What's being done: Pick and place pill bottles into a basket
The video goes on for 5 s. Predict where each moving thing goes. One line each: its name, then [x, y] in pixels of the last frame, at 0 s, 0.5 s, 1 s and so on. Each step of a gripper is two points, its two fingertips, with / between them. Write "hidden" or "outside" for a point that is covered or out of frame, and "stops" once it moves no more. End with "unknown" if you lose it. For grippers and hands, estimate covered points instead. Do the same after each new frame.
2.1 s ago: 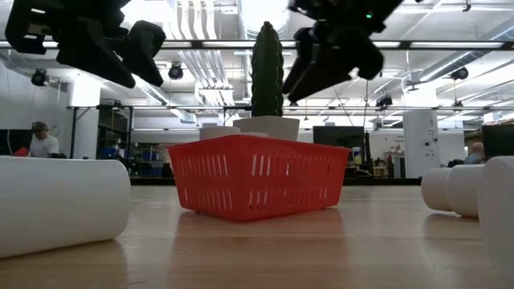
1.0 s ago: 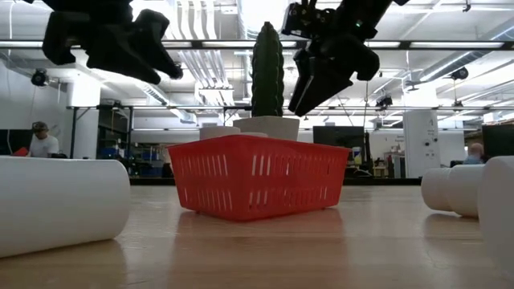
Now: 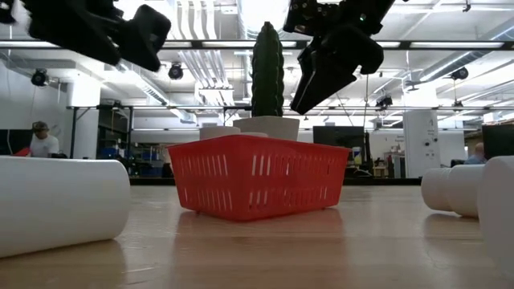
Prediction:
robot's left gripper: [153, 64]/[118, 58] [132, 25]/outside [142, 47]/outside [119, 80]/[101, 41] [77, 90]/[51, 40] [55, 144]/[26, 113] [43, 144]/[13, 112] [52, 139]/[20, 110] outside [115, 112]/[47, 132] [152, 92]/[106, 124]
robot's right gripper: [298, 112]/[293, 110] [302, 115]/[296, 111] [304, 116]/[297, 112] [305, 110]/[296, 106] [305, 110]/[297, 106] [307, 101]/[300, 97] [317, 106]/[310, 102] [317, 107]/[311, 103] [320, 108]/[314, 105] [324, 111]/[318, 107] [324, 111]/[318, 106]

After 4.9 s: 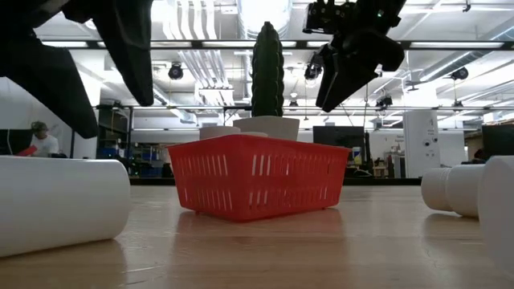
white pill bottle: [52, 206] [52, 206] [52, 206] [53, 206] [53, 206] [51, 205] [49, 200] [72, 133] [95, 66] [108, 27] hidden
robot's left gripper: [145, 100]/[100, 129] [174, 55]/[127, 102] [169, 45]/[126, 97] [87, 129]/[60, 162] [59, 125]/[33, 164] [79, 152]/[43, 185] [66, 184]/[35, 212] [68, 224]/[30, 243] [107, 168]/[71, 192] outside outside/[136, 4]
robot's right gripper: [324, 111]/[318, 107] [323, 109]/[317, 105] [322, 109]/[318, 105] [322, 109]/[318, 105] [322, 108]/[318, 105] [322, 108]/[318, 105] [322, 108]/[318, 105] [322, 108]/[318, 105] [322, 108]/[318, 105] [321, 106]/[317, 103] [300, 90]/[296, 88]

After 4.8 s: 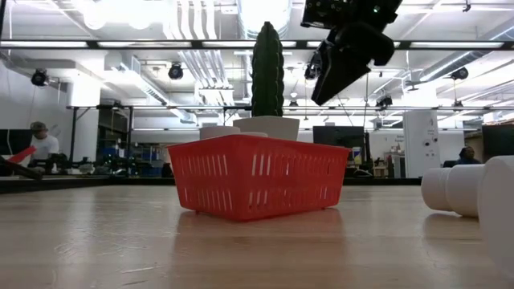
white pill bottle: hidden [157, 13] [164, 24] [161, 24] [157, 22] [157, 21] [159, 22] [161, 22] [162, 21] [161, 18] [160, 16]
robot's left gripper: outside [169, 25]/[152, 28] [174, 39]/[158, 40] [171, 40]/[153, 39] [167, 38]/[149, 35] [167, 38]/[147, 34] [167, 38]/[147, 34] [171, 40]/[152, 36] [171, 37]/[151, 30] [170, 38]/[150, 31] [171, 32]/[151, 24]
robot's right gripper: [318, 104]/[314, 101] [277, 58]/[275, 51] [258, 15]/outside [214, 16]/outside outside outside [182, 2]/outside outside [175, 7]/outside [176, 13]/outside [172, 15]/outside

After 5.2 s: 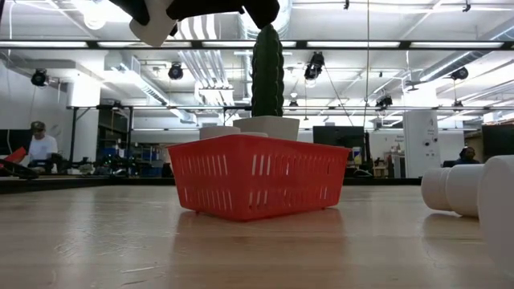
white pill bottle: [160, 15] [159, 17] [159, 19] [173, 39] [218, 60] [249, 70] [274, 79] [280, 95] [277, 122] [274, 141] [272, 154]
robot's left gripper: [171, 32]/[151, 24] [171, 32]/[151, 25] [178, 33]/[148, 19] [154, 37]/[117, 18] outside outside outside stops
robot's right gripper: [171, 14]/outside [170, 10]/outside [171, 12]/outside [180, 27]/[178, 15] [219, 55]/[221, 51] [255, 26]/[257, 35] [278, 61]/[279, 70] [284, 82]/[285, 92] [279, 101]/[279, 110] [276, 123]/[276, 131] [273, 143]/[273, 148]

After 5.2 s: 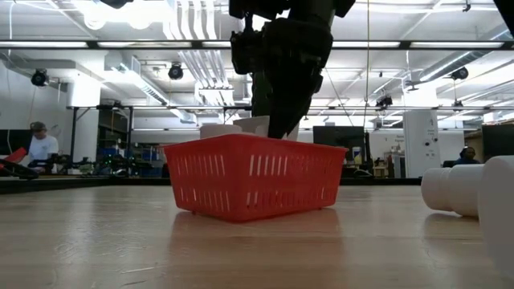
robot's left gripper: outside outside outside outside outside [129, 4]/outside [151, 27]/[123, 16] [130, 16]/[101, 0] [120, 15]/outside [119, 16]/[91, 0] [121, 12]/outside
robot's right gripper: [273, 143]/[273, 147] [271, 143]/[272, 149] [268, 141]/[269, 147] [266, 136]/[267, 144] [265, 131]/[267, 141] [262, 94]/[262, 103] [271, 112]/[266, 110] [266, 132]/[260, 130] [281, 147]/[269, 143] [278, 153]/[267, 148] [276, 161]/[265, 156]

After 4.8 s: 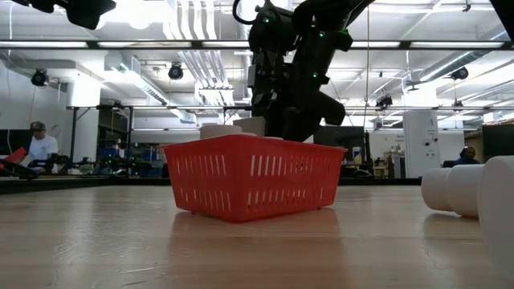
robot's right gripper: [277, 162]/[265, 156] [277, 164]/[265, 159] [276, 167]/[265, 162] [296, 155]/[281, 152] [290, 141]/[276, 138] [295, 152]/[275, 146] [299, 172]/[277, 164] [291, 170]/[270, 161] [281, 171]/[263, 162] [286, 176]/[267, 166] [285, 172]/[267, 161]

